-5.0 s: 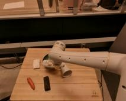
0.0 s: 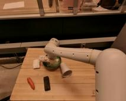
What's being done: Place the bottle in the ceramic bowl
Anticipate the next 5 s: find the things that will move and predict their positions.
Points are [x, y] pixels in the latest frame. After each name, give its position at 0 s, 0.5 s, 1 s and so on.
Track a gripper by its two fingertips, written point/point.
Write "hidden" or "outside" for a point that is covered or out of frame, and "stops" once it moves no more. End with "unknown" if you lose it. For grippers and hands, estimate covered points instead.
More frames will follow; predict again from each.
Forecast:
robot's right gripper: [51, 61]/[51, 60] [51, 61]/[51, 60] [51, 61]/[51, 60] [51, 61]/[51, 60] [51, 61]/[51, 60] [51, 61]/[51, 60] [50, 62]/[51, 59] [50, 64]/[51, 58] [50, 65]/[51, 56] [50, 66]/[52, 55] [50, 66]/[52, 55]

